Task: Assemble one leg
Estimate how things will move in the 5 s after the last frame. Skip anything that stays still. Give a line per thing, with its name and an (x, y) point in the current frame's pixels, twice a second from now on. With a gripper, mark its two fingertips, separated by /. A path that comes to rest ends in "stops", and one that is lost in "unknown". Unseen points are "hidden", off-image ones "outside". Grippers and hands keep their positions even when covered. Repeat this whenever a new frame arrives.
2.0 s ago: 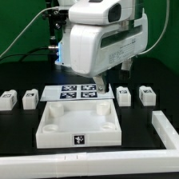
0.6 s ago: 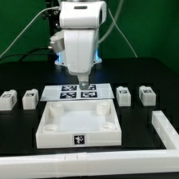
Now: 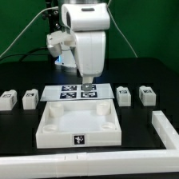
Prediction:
white square tabletop: (79, 124) (79, 124) (79, 125) (80, 125) (80, 126) (99, 129) (118, 132) (122, 133) stops
gripper: (83, 91)/(78, 81) (77, 112)/(77, 98) (76, 112)/(76, 105) (76, 109)/(76, 108) (76, 109)/(76, 108) (104, 114)/(104, 112) (112, 118)/(112, 117) (112, 122)/(111, 114) (113, 126)/(110, 110) (112, 121)/(111, 105) (123, 96)/(139, 86)

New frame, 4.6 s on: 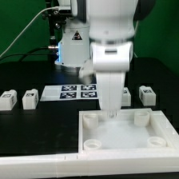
white table leg with markers: (147, 96) (147, 96) (147, 96) (147, 96) (147, 96) (147, 96) (147, 96) (148, 96) (149, 90) (149, 83) (150, 75)
gripper: (113, 112)/(114, 98) (122, 96)/(140, 87) (135, 88)/(161, 85) (136, 85)/(161, 82) (141, 86)/(166, 84) (139, 92)/(163, 90) (137, 96)/(161, 94) (138, 97)/(158, 95) (143, 96)/(153, 95) (143, 96)/(153, 95) (143, 76)/(155, 74)

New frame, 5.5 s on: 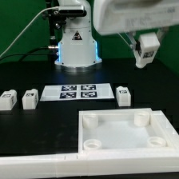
white table leg with markers: (147, 50) (149, 55) (154, 60) (172, 69) (161, 91) (155, 106) (155, 110) (156, 114) (157, 122) (158, 126) (158, 126)
gripper: (138, 49)/(152, 47) (138, 52)/(152, 50) (148, 58)/(164, 56) (166, 60)/outside (143, 99)/(160, 96) (146, 101)/(163, 99) (145, 105)/(161, 102) (145, 108)/(160, 106) (149, 118)/(164, 115) (149, 122)/(163, 120) (140, 124)/(171, 118)

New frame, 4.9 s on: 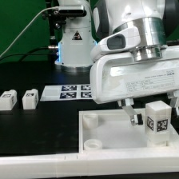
gripper: (144, 123)/(168, 119) (139, 124)/(172, 118) (139, 120)/(172, 114) (143, 108)/(176, 100) (145, 120)/outside (154, 118)/(171, 114) (151, 120)/(168, 117) (147, 119)/(165, 121) (148, 116)/(159, 122) (146, 114)/(162, 124) (142, 117)/(177, 121)

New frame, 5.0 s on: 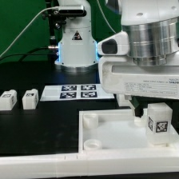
gripper: (142, 117)/(177, 121) (141, 121)/outside (151, 119)/(169, 118) (152, 118)/(166, 122) (161, 116)/(168, 123) (150, 116)/outside (144, 120)/outside (148, 120)/(177, 118) (152, 119)/(167, 122) (161, 117)/(167, 125) (145, 119)/(175, 127)

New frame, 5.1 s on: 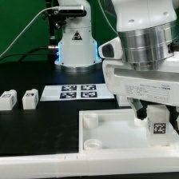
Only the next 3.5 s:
gripper: (144, 119)/(176, 126) (142, 123)/outside (150, 122)/(170, 122) (155, 120)/(168, 125) (161, 121)/(163, 128) (153, 117)/(170, 129) (143, 121)/(177, 125) (148, 107)/outside

